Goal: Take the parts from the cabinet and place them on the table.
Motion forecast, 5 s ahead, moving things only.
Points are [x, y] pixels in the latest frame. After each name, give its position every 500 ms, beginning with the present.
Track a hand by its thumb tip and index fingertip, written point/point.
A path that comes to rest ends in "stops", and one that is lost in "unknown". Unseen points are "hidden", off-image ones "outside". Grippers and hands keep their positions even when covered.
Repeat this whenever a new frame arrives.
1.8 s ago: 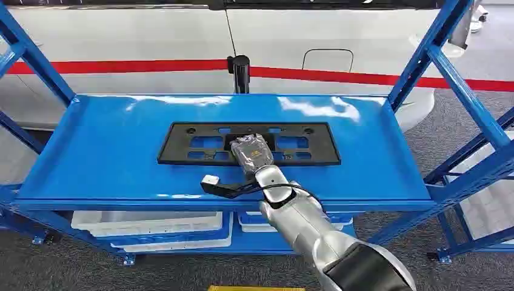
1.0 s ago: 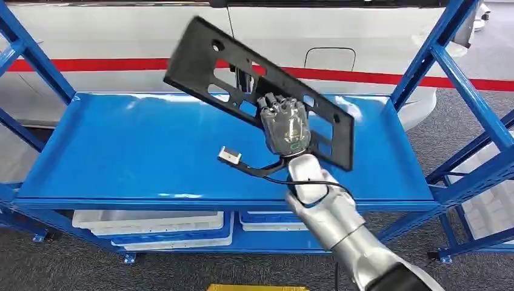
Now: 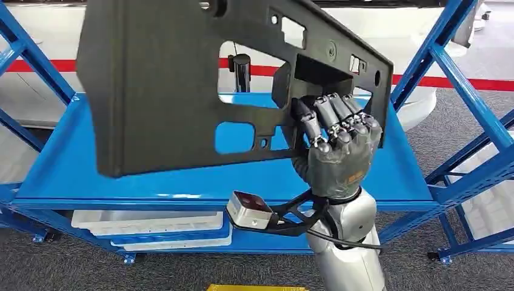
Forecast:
black license plate holder: [245, 79] [265, 55] [269, 59] [273, 63] [275, 65] [283, 66] [282, 68] [294, 68] [318, 71] [344, 76] [359, 79]
right robot hand: [301, 122]/[296, 102] [269, 111]/[287, 85] [270, 104]/[288, 83] [271, 98]/[289, 80] [271, 98]/[291, 81] [276, 100]/[298, 83] [281, 104]/[301, 87] [285, 106]/[308, 88] [300, 106]/[325, 93] [317, 114]/[344, 106] [327, 120]/[354, 115]

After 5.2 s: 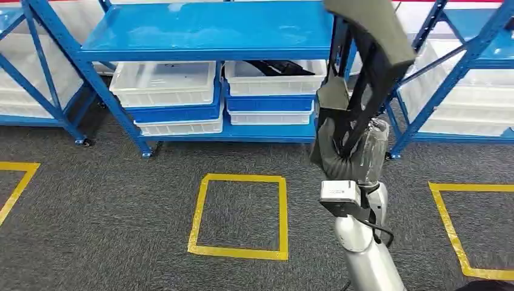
black license plate holder: [363, 79] [353, 76] [360, 79] [370, 83] [381, 86] [386, 93] [385, 96] [375, 96] [362, 95] [358, 99] [360, 106]
right robot hand: [328, 121]/[357, 117] [321, 118]/[349, 113] [327, 122]/[353, 119] [333, 125]/[360, 122] [343, 129]/[370, 127] [349, 135]/[376, 134] [351, 138]/[377, 137] [345, 140]/[370, 137] [333, 140]/[358, 137] [331, 145]/[356, 140] [336, 153]/[361, 146]

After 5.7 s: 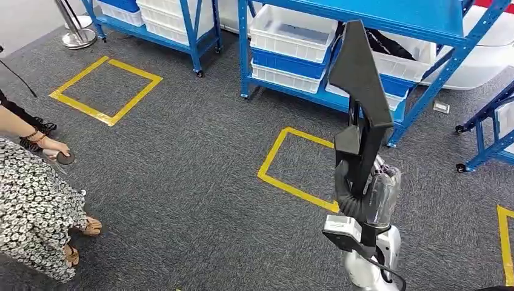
black license plate holder: [361, 117] [371, 123] [380, 129] [377, 125] [372, 119] [375, 114] [369, 117] [366, 122] [355, 137] [365, 152] [378, 158]
right robot hand: [343, 163]/[367, 154] [350, 169]/[375, 162] [356, 175]/[382, 169] [356, 172]/[381, 166] [353, 168]/[377, 161] [357, 161]/[382, 154] [354, 162]/[378, 154] [355, 165]/[379, 157] [356, 178]/[374, 164] [367, 197]/[386, 183] [378, 202]/[398, 189]
human hand on the right: [69, 155]/[63, 158] [94, 138]/[87, 140] [118, 122]/[112, 123] [143, 111]/[136, 113] [167, 103]/[161, 104] [197, 97]/[191, 99] [214, 94]/[208, 96] [270, 80]/[264, 82] [305, 74]/[300, 76] [339, 85]/[336, 88] [359, 93]/[362, 99]

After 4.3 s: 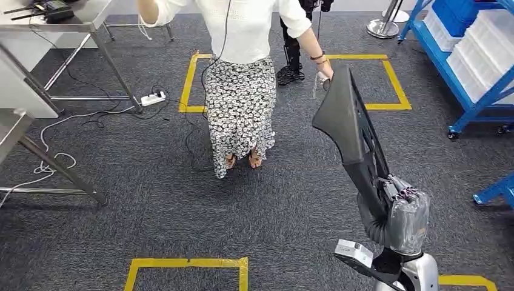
black license plate holder: [357, 149] [376, 157] [381, 161] [392, 161] [396, 162] [406, 162] [405, 166] [409, 167] [399, 167] [409, 158] [409, 144]
right robot hand: [362, 195]/[380, 181] [375, 199]/[395, 187] [383, 207]/[403, 193] [388, 202]/[411, 192] [390, 204]/[413, 194] [395, 207]/[420, 197] [396, 211]/[422, 203] [398, 215]/[425, 205] [396, 215]/[420, 199] [399, 202]/[424, 193] [394, 189]/[420, 180]
human hand on the right: [333, 82]/[327, 84] [348, 89]/[351, 95] [375, 98]/[378, 104] [405, 117]/[408, 120] [444, 148]/[436, 148] [478, 177]/[471, 175] [510, 209]/[504, 206] outside outside outside outside

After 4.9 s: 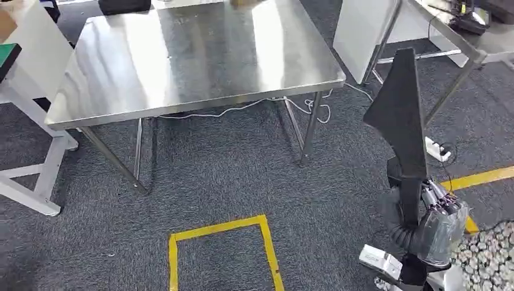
black license plate holder: [405, 146] [425, 133] [432, 125] [453, 88] [473, 52] [494, 16] [400, 37] [394, 60] [398, 78] [406, 84] [414, 82]
right robot hand: [393, 191]/[418, 182] [400, 179]/[429, 174] [405, 172]/[438, 167] [429, 128]/[456, 115] [453, 83]/[474, 62] [477, 39]/[492, 10] [387, 58]/[397, 29] [387, 84]/[388, 61] [396, 103]/[394, 83] [405, 108]/[404, 86] [413, 109]/[410, 87]

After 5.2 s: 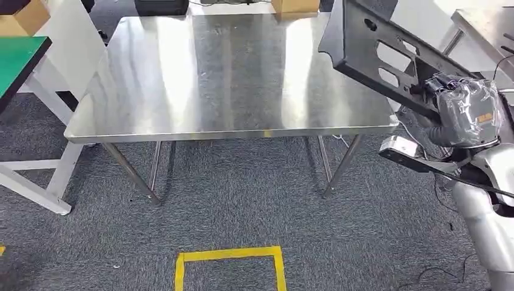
black license plate holder: [420, 80] [418, 83] [420, 87] [427, 95] [428, 96] [427, 98] [417, 96] [369, 95] [281, 105] [225, 142] [228, 160]
right robot hand: [419, 109]/[414, 88] [417, 111]/[412, 91] [418, 115]/[412, 94] [426, 121]/[418, 100] [427, 122]/[419, 101] [425, 123]/[417, 102] [412, 119]/[402, 100] [364, 113]/[353, 96] [275, 119]/[263, 106] [214, 151]/[202, 142] [217, 167]/[206, 159]

